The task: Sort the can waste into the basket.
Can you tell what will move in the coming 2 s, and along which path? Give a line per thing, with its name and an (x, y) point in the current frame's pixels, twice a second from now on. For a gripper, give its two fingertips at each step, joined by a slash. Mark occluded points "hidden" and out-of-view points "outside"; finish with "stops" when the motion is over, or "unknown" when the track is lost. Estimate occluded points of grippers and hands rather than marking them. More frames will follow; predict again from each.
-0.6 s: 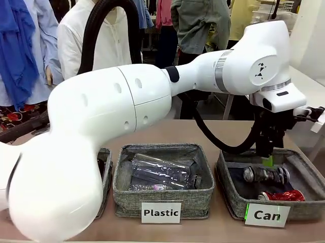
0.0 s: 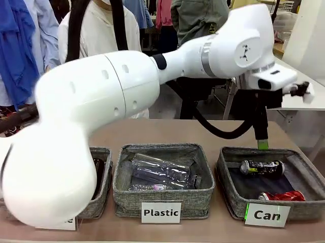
robot's left gripper: (268, 150)/(269, 133) (241, 115)/(232, 103) (175, 118)/(163, 116) (125, 105)/(113, 112) (57, 100)/(54, 113)
robot's right gripper: outside outside (294, 139)/(287, 124) (261, 128)/(255, 106) (239, 118)/(239, 91)

